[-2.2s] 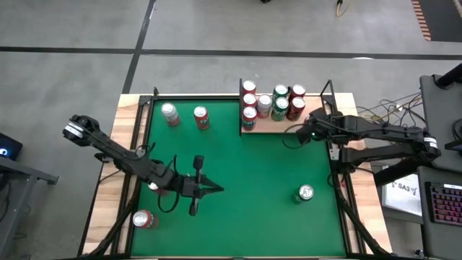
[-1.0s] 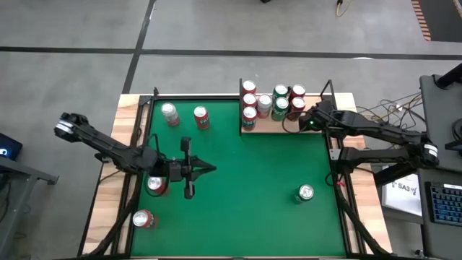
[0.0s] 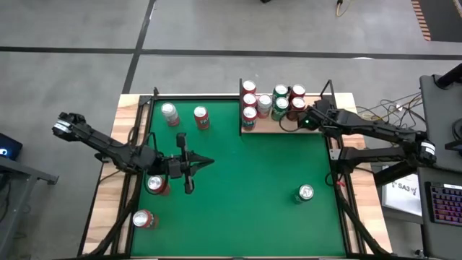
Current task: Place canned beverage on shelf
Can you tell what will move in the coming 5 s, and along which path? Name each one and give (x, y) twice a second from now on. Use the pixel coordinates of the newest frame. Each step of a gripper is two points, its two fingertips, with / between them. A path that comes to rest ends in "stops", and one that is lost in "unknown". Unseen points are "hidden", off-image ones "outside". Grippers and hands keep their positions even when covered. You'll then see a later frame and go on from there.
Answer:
robot's left gripper: (213, 161)/(213, 161) (213, 159)/(213, 159) (217, 154)/(217, 154) (217, 153)/(217, 153) (217, 153)/(217, 153) (217, 153)/(217, 153) (217, 153)/(217, 153) (221, 160)/(221, 160) (223, 154)/(223, 154) stops
robot's right gripper: (308, 113)/(324, 111) (303, 101)/(319, 99) (296, 116)/(308, 111) (313, 127)/(313, 126) (322, 127)/(322, 127) (320, 118)/(320, 118) (323, 117)/(323, 116) (319, 119)/(319, 119) (317, 119)/(318, 118) (315, 114)/(315, 114) (313, 104)/(313, 104)

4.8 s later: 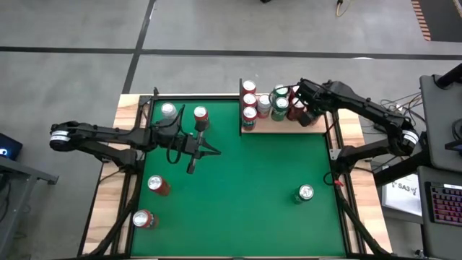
red soda can: (314, 115) (314, 115) (314, 115) (314, 115) (314, 115) (314, 114) (312, 112) (312, 109) (312, 105) (312, 102) (312, 100)
robot's right gripper: (314, 109)/(314, 109) (313, 106)/(313, 106) (313, 109)/(314, 109) (316, 107)/(316, 107) (321, 122)/(321, 122) (319, 117)/(319, 117) (318, 110)/(319, 110) (318, 114)/(318, 113) (316, 108)/(316, 108) (320, 104)/(320, 104) (316, 107)/(316, 107)

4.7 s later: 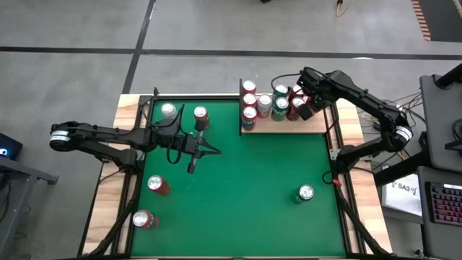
robot's right gripper: (316, 106)/(317, 106) (316, 105)/(317, 105) (315, 101)/(315, 101) (315, 90)/(315, 90) (312, 89)/(312, 89) (312, 94)/(312, 94) (311, 95)/(311, 95) (310, 95)/(311, 95) (311, 102)/(311, 102) (310, 101)/(311, 101) (314, 100)/(314, 100)

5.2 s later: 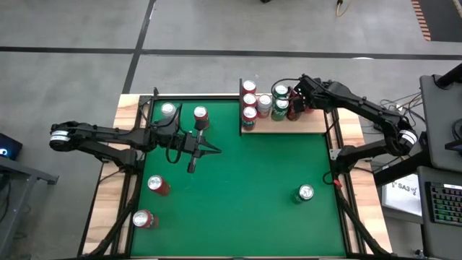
robot's right gripper: (314, 100)/(315, 99) (308, 93)/(308, 93) (311, 95)/(311, 95) (311, 91)/(311, 91) (310, 96)/(310, 96) (313, 100)/(313, 100) (311, 95)/(311, 95) (311, 107)/(311, 107) (310, 111)/(311, 111) (311, 106)/(311, 106) (314, 107)/(315, 107)

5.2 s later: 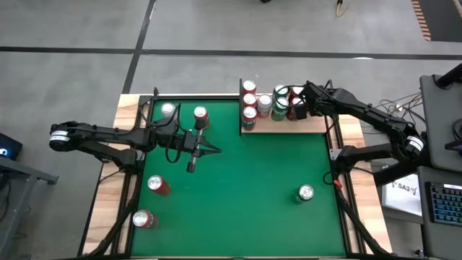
robot's left gripper: (221, 151)/(221, 151) (221, 150)/(221, 150) (220, 149)/(220, 149) (220, 149)/(220, 149) (220, 149)/(220, 149) (219, 150)/(219, 150) (218, 166)/(218, 166) (221, 178)/(221, 178) (222, 185)/(222, 185) stops
robot's right gripper: (314, 108)/(315, 108) (315, 106)/(315, 106) (316, 103)/(316, 103) (317, 98)/(317, 98) (317, 97)/(317, 97) (303, 97)/(303, 97) (284, 119)/(285, 119) (275, 158)/(275, 158) (279, 178)/(279, 177) (306, 187)/(306, 187) (305, 195)/(307, 192)

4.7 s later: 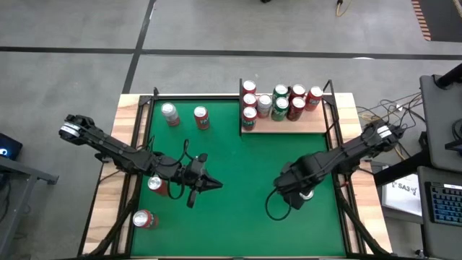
green soda can: (304, 194) (304, 194) (304, 194) (304, 194) hidden hidden hidden hidden (255, 155) (251, 152) (249, 149)
robot's left gripper: (222, 186)/(222, 186) (222, 185)/(222, 185) (222, 185)/(222, 185) (223, 184)/(223, 184) (222, 184)/(222, 184) (223, 184)/(223, 184) (224, 182)/(224, 182) (228, 177)/(228, 177) (240, 174)/(240, 184) (239, 152)/(244, 168) (242, 143)/(249, 157)
robot's right gripper: (305, 188)/(305, 188) (301, 199)/(307, 192) (293, 193)/(307, 183) (299, 196)/(314, 187) (298, 199)/(312, 190) (293, 194)/(305, 186) (282, 185)/(294, 177) (273, 167)/(283, 157) (256, 161)/(267, 152) (253, 161)/(264, 151) (250, 159)/(260, 149)

